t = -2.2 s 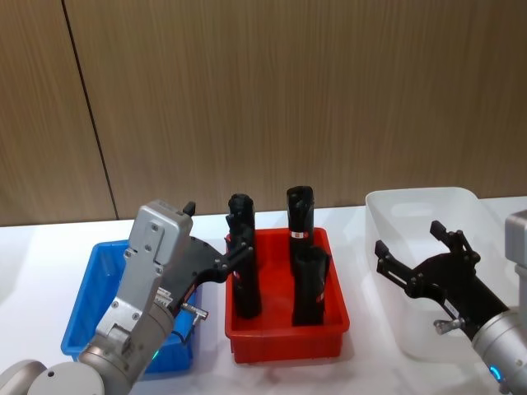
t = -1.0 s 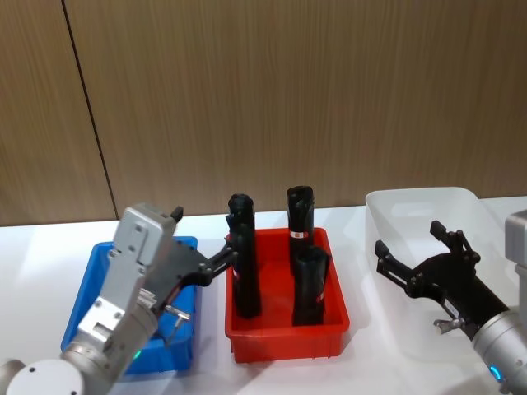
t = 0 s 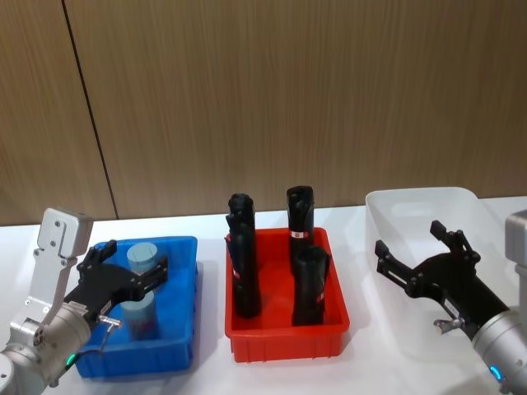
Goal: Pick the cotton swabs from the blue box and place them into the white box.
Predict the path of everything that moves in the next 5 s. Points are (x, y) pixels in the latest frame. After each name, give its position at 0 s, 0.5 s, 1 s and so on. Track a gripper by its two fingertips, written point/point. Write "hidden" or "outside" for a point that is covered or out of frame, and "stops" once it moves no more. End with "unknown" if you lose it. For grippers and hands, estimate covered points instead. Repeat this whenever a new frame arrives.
cotton swab jar with blue lid: (140, 314) (140, 314) (140, 314) (140, 314) (140, 314) (140, 314) (142, 299) (145, 281) (155, 266) (178, 256) (200, 253)
robot's left gripper: (112, 250)/(160, 265) (107, 270)/(155, 282) (104, 288)/(152, 296) (110, 299)/(156, 305) (114, 304)/(159, 310) (115, 307)/(158, 313) (124, 304)/(153, 308) (123, 281)/(153, 287) (139, 254)/(168, 265) (164, 240)/(191, 257) (189, 236)/(211, 257)

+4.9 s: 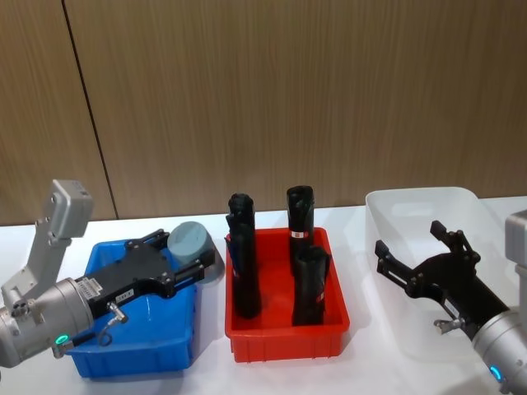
cotton swab jar with blue lid: (196, 252) (217, 258) (227, 269) (236, 278) stops
robot's left gripper: (184, 237)/(207, 257) (207, 237)/(224, 262) (226, 250)/(238, 279) (229, 255)/(240, 284) stops
robot's right gripper: (379, 243)/(431, 224) (379, 243)/(431, 224) (379, 243)/(432, 224) (377, 243)/(430, 224) (365, 251)/(416, 226) (344, 267)/(388, 236) (315, 296)/(349, 255) (290, 309)/(319, 264) (272, 312)/(299, 264) (252, 316)/(277, 265) (235, 319)/(259, 267)

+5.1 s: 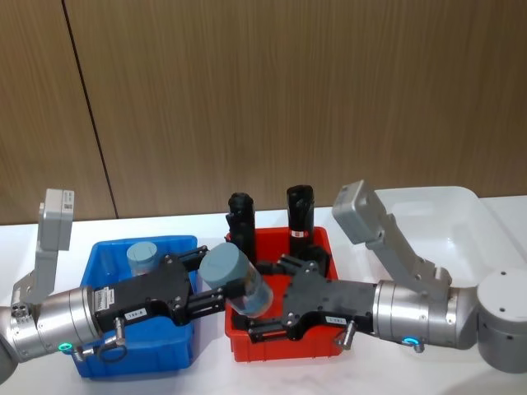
cotton swab jar with blue lid: (236, 281) (236, 281) (236, 279) (236, 276) (262, 259) (299, 239) (351, 218) (401, 204) (432, 234) (443, 267) (444, 260)
robot's right gripper: (232, 319)/(256, 267) (224, 313)/(246, 264) (224, 302)/(240, 267) (224, 299)/(239, 264) (236, 288)/(252, 255) (285, 257)/(304, 229) (337, 229)/(359, 208) (383, 214)/(409, 199) (419, 226)/(446, 216) (425, 234)/(464, 222) (422, 234)/(464, 221)

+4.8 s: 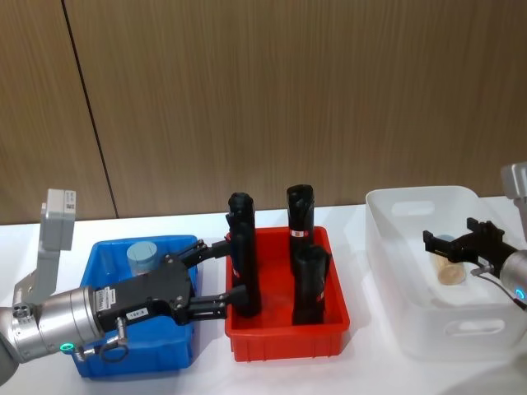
robot's left gripper: (226, 250)/(243, 294) (231, 248)/(256, 288) (232, 244)/(264, 281) (228, 239)/(266, 273) (220, 231)/(264, 262) (209, 222)/(257, 250) (193, 212)/(246, 237) (190, 210)/(244, 235) stops
robot's right gripper: (425, 233)/(466, 220) (414, 237)/(456, 222) (399, 240)/(444, 224) (387, 243)/(435, 225) (379, 243)/(432, 224) (379, 243)/(432, 224) (379, 243)/(432, 224) (378, 243)/(431, 224) (367, 254)/(416, 233) (349, 271)/(392, 248) (336, 274)/(374, 251)

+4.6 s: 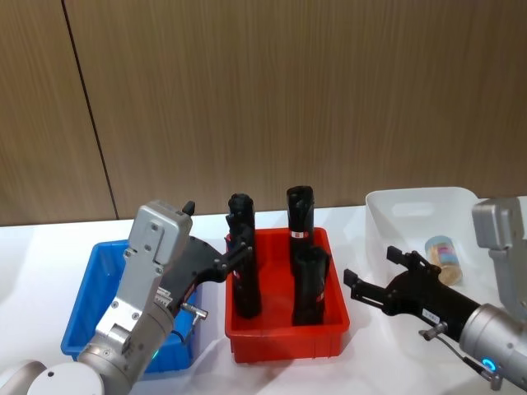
black roll with red label: (310, 286) (310, 286) (310, 286) (310, 286) (310, 285) (310, 286) (310, 286) (311, 282) (317, 257) (349, 206) (404, 177)
robot's right gripper: (346, 273)/(387, 250) (334, 274)/(372, 252) (325, 278)/(360, 255) (316, 276)/(351, 254) (304, 273)/(339, 249) (293, 269)/(327, 245) (289, 268)/(319, 246) (292, 260)/(311, 247) (301, 226)/(317, 215) (341, 166)/(357, 158) (399, 142)/(416, 135)

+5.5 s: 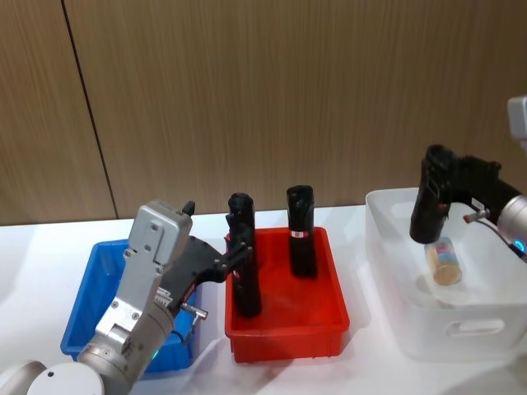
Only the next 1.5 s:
black roll with red label: (432, 195) (436, 228) (440, 266) (446, 275)
robot's right gripper: (425, 161)/(442, 155) (425, 189)/(442, 182) (412, 203)/(449, 188) (409, 205)/(453, 186)

